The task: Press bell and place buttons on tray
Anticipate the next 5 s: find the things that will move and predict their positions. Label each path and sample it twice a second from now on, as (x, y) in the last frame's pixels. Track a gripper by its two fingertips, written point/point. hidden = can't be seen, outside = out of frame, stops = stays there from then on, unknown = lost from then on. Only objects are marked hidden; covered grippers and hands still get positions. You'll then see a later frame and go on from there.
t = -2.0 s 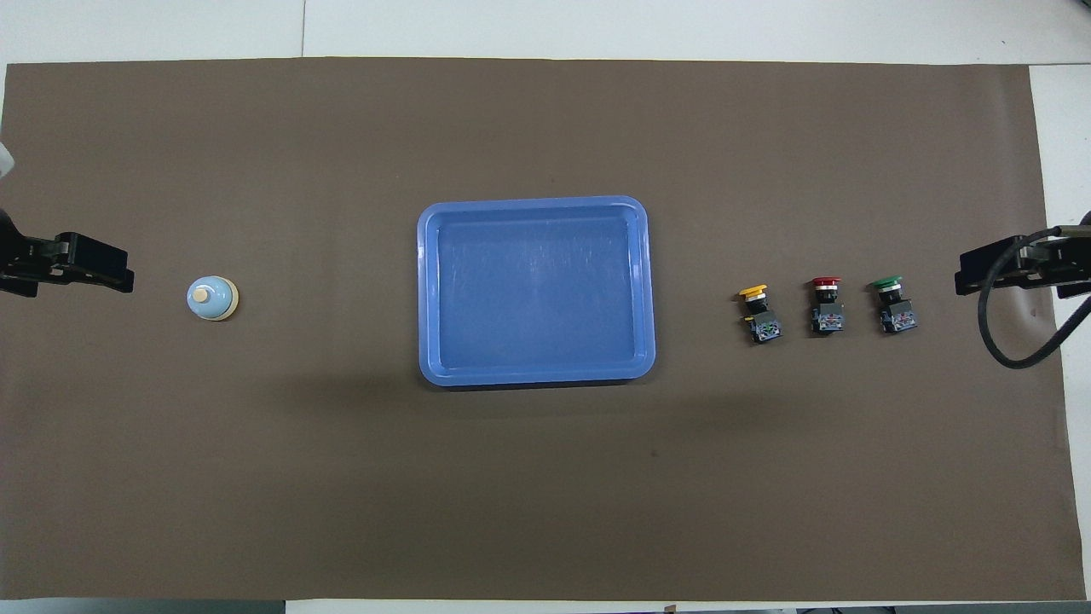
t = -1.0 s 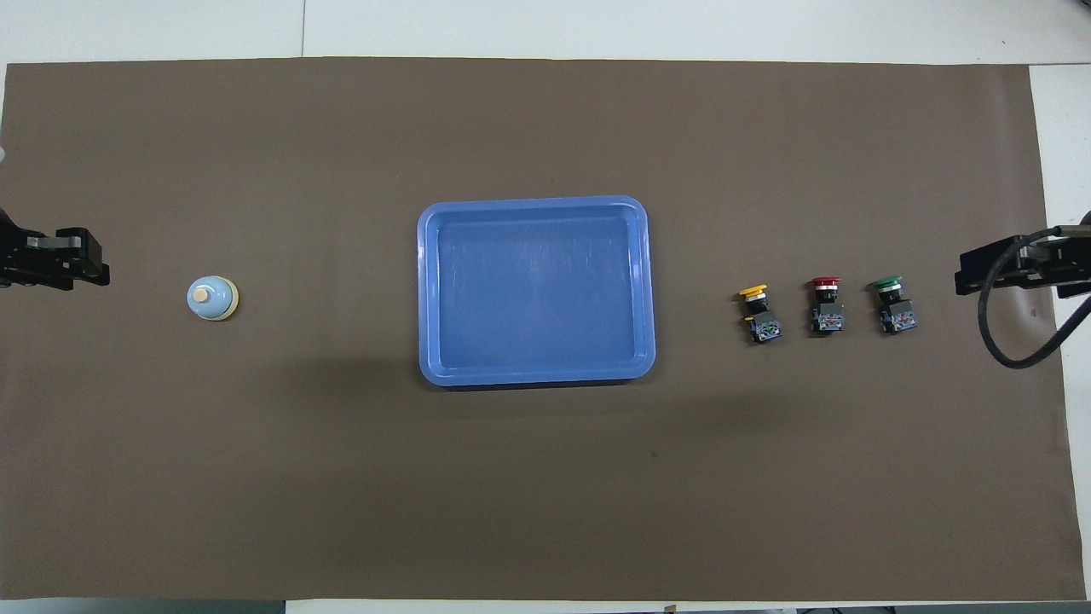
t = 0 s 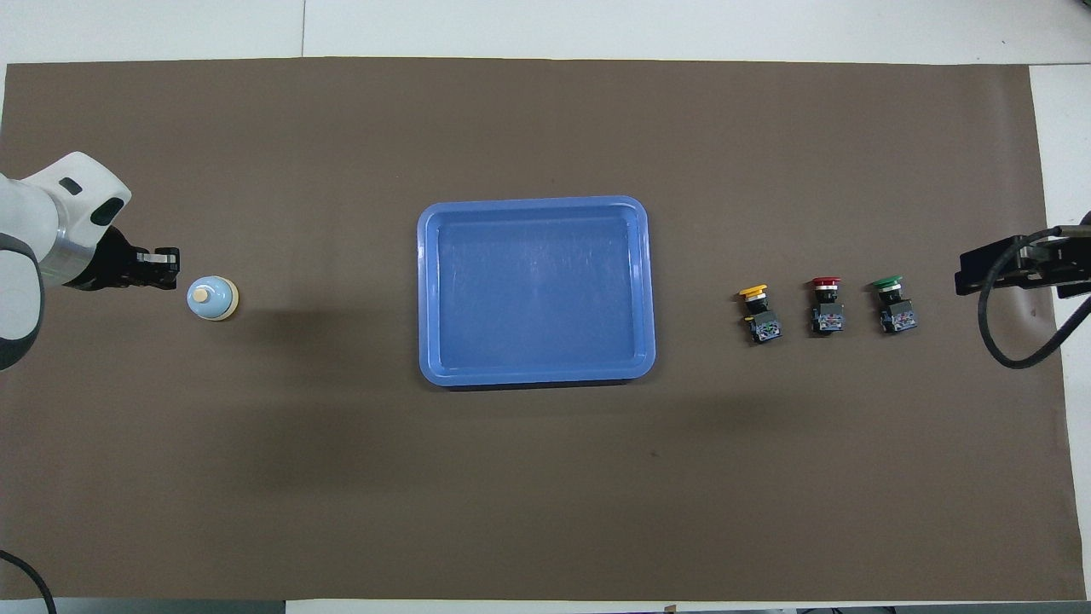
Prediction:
robot's left gripper: (156, 279)/(156, 279) (177, 289)/(177, 290) (182, 293)/(181, 293) (146, 283)/(134, 284) (128, 290)/(46, 301) (120, 301)/(33, 313) (110, 318)/(18, 328) (123, 320)/(31, 328) (138, 319)/(48, 326) (131, 319)/(40, 326) (118, 300)/(25, 308)

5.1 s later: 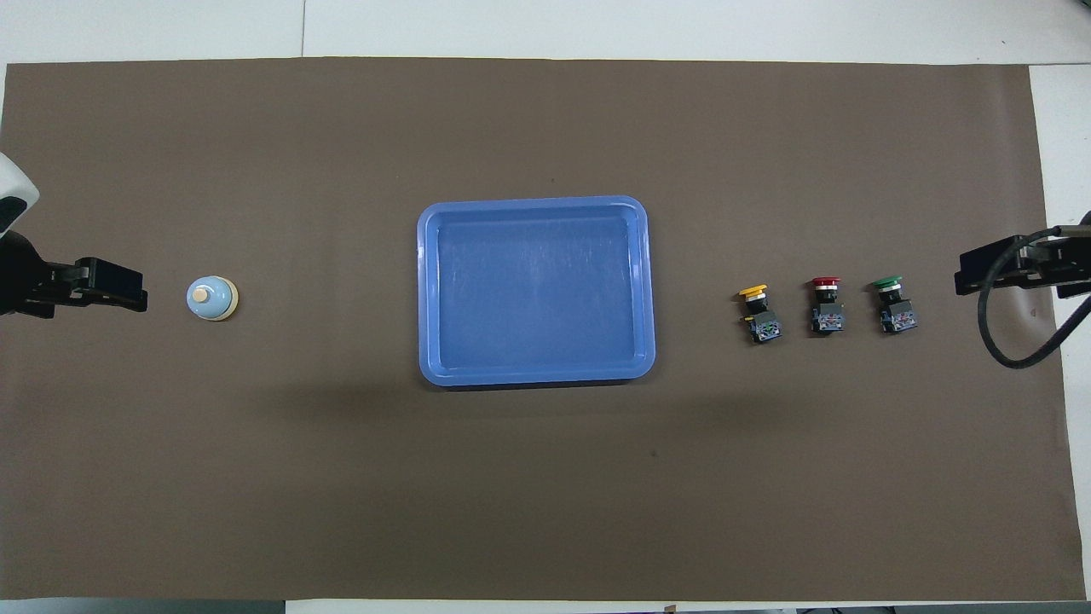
green push button: (893, 305) (893, 305) (893, 305) (893, 305) (893, 305) (895, 305) (867, 280) (789, 245) (645, 283) (615, 293) hidden
robot's right gripper: (1061, 286)/(965, 283) (1065, 303)/(969, 300) (1017, 298)/(941, 300) (941, 309)/(879, 317) (944, 313)/(887, 329) (923, 319)/(886, 329) (923, 292)/(896, 297) (763, 276)/(734, 278) (629, 319)/(603, 320) (633, 314)/(608, 313) (656, 306)/(600, 301)

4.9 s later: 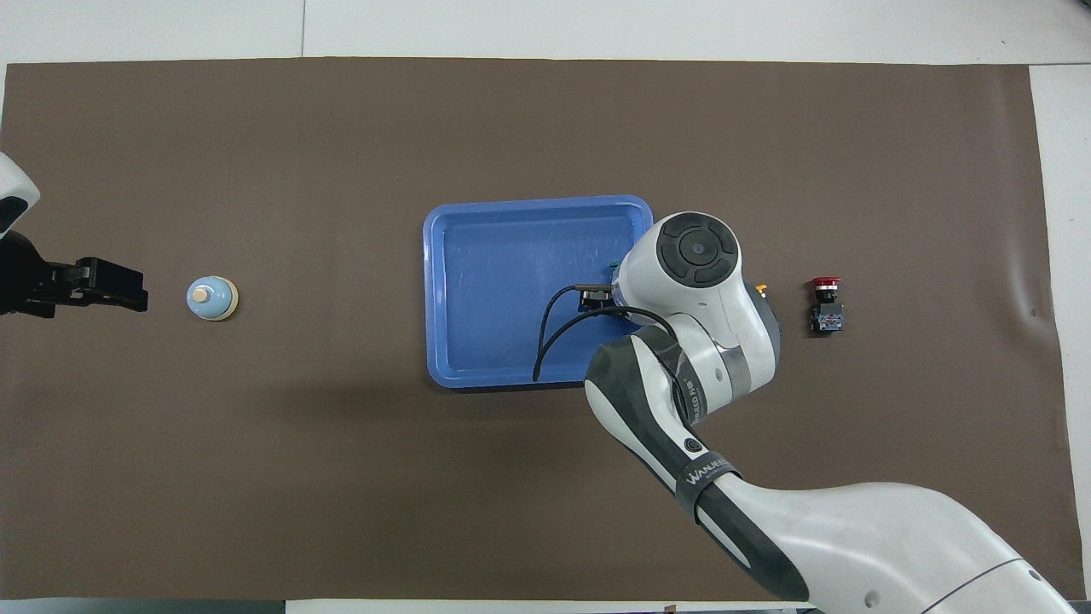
red push button: (827, 305) hidden (827, 305) (827, 305) (826, 298) (777, 269) (627, 273) hidden hidden hidden (573, 290)
robot's right gripper: (645, 312)/(598, 308) (782, 261)/(717, 260) (852, 294)/(793, 297) (857, 312)/(801, 314) (837, 318)/(810, 319) (788, 281)/(761, 282) (611, 298)/(584, 300) (589, 296)/(564, 298) (584, 300)/(558, 302) (590, 308)/(537, 313) (701, 256)/(636, 259)

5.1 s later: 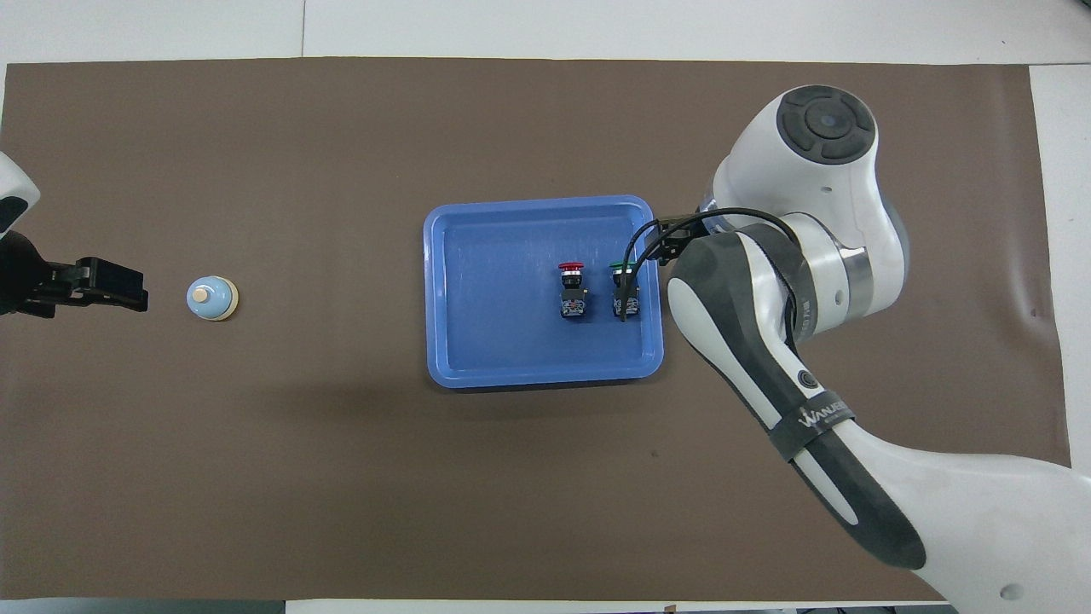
yellow push button: hidden (760, 314) (760, 314) (760, 314) (757, 315) (749, 311) (656, 259) hidden hidden hidden (508, 281)
robot's right gripper: (730, 253)/(664, 257) (809, 280)/(750, 299) (806, 300)/(751, 320) (794, 308)/(740, 329) (765, 320)/(739, 330) (759, 293)/(734, 299) (603, 277)/(574, 279) (522, 289)/(496, 290) (532, 288)/(489, 290) (565, 270)/(501, 269) (741, 240)/(666, 244)

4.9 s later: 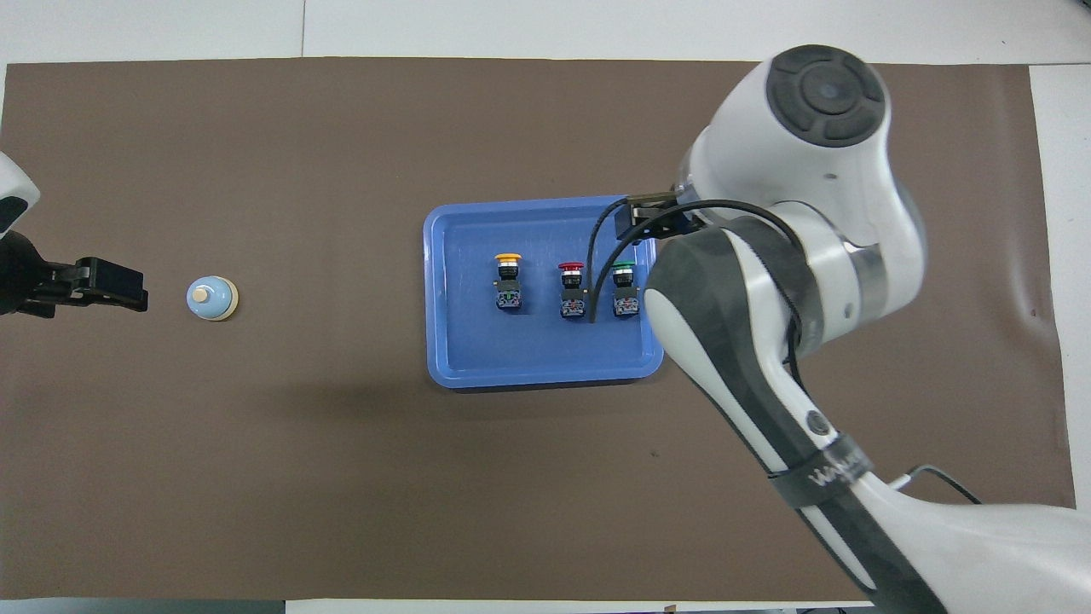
robot's left gripper: (118, 298)/(24, 306) (118, 298)/(24, 306) (118, 298)/(24, 306) (118, 298)/(24, 306) (114, 291)/(60, 297) (103, 301)/(102, 301) (170, 299)/(169, 299) (174, 293)/(173, 293) (179, 294)/(179, 294) (166, 290)/(165, 290) (165, 270)/(112, 276)
robot's right gripper: (708, 232)/(635, 236) (853, 286)/(773, 291) (984, 268)/(902, 276) (1025, 274)/(938, 281) (1034, 286)/(946, 293) stops

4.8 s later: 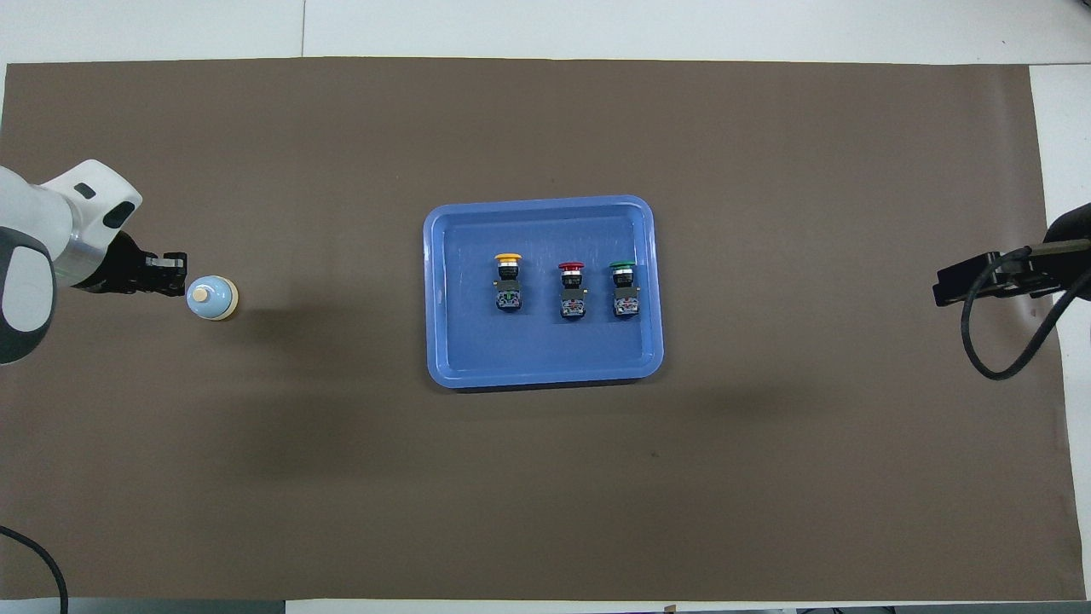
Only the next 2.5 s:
robot's left gripper: (160, 275)/(126, 279) (132, 275)/(45, 285) (155, 301)/(68, 307) (152, 314)/(64, 320) (174, 316)/(88, 320) (170, 297)/(82, 298)

